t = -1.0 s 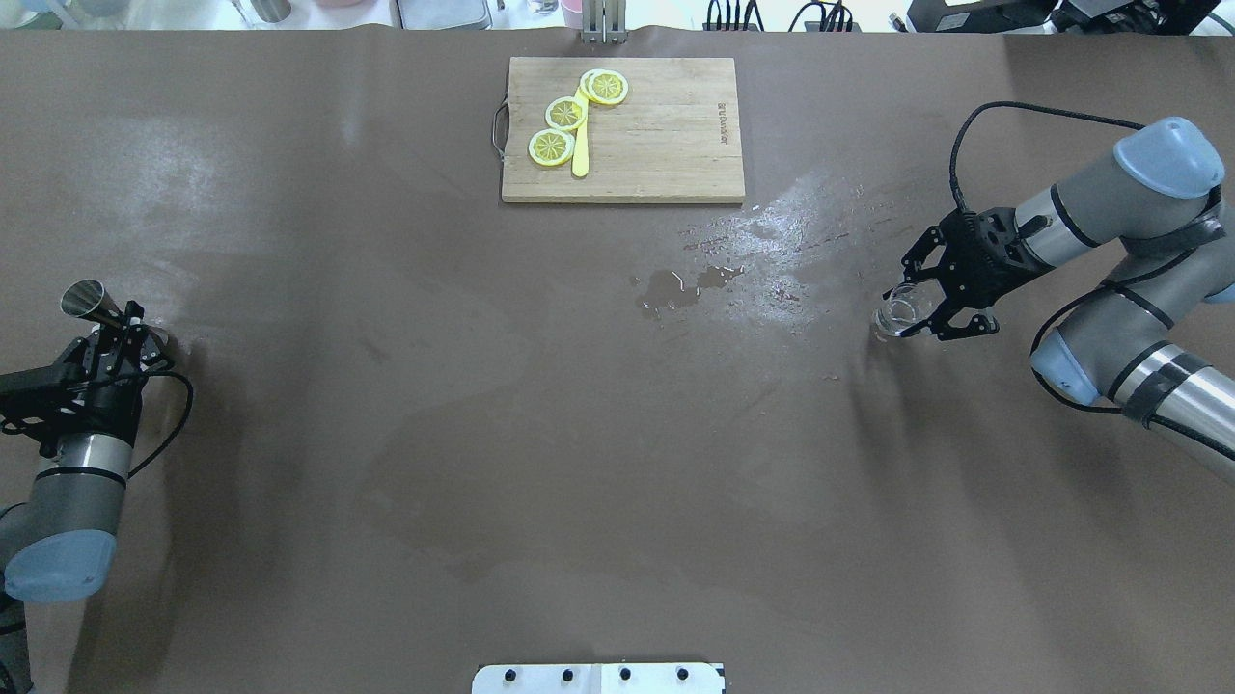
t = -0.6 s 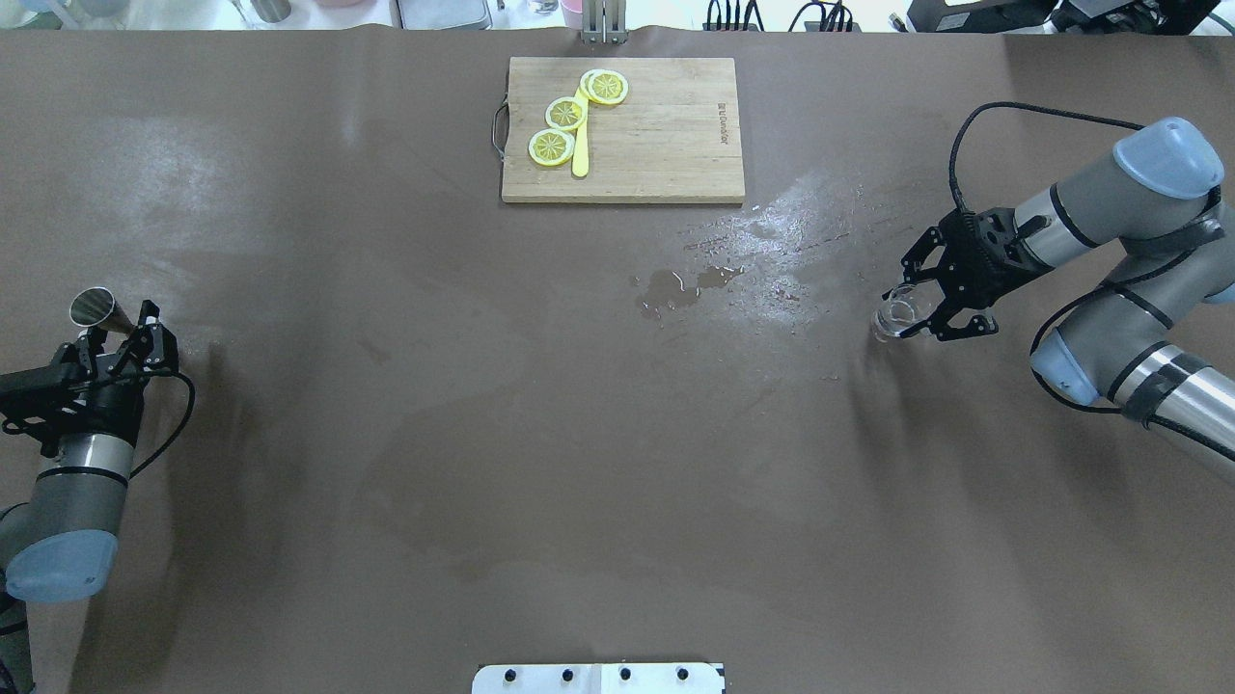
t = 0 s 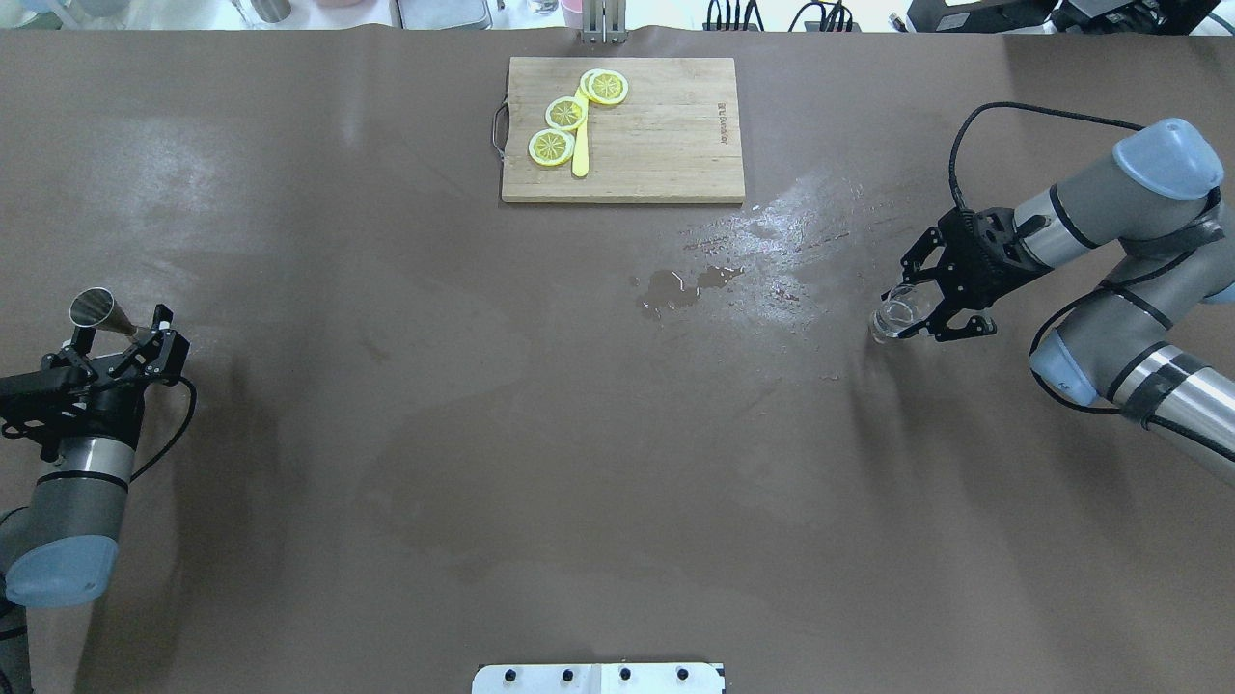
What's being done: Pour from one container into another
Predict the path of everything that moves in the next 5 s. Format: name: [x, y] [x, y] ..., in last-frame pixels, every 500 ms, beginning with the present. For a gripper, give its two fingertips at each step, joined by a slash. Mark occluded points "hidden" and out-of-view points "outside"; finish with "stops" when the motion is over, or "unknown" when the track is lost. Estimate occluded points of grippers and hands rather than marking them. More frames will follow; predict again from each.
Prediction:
robot's left gripper: [91, 320]/[163, 307] [49, 331]/[129, 321] [46, 328]/[132, 319] [135, 334]/[220, 326] [215, 338]/[302, 342] [230, 309]/[309, 309] [136, 252]/[209, 234] [52, 212]/[120, 178] outside/[48, 171] outside outside
robot's right gripper: [903, 334]/[889, 302] [907, 341]/[886, 294] [910, 344]/[883, 285] [884, 329]/[860, 266] [870, 286]/[860, 223] [960, 168]/[984, 111] [1092, 101]/[1144, 51] [1181, 103]/outside outside outside outside

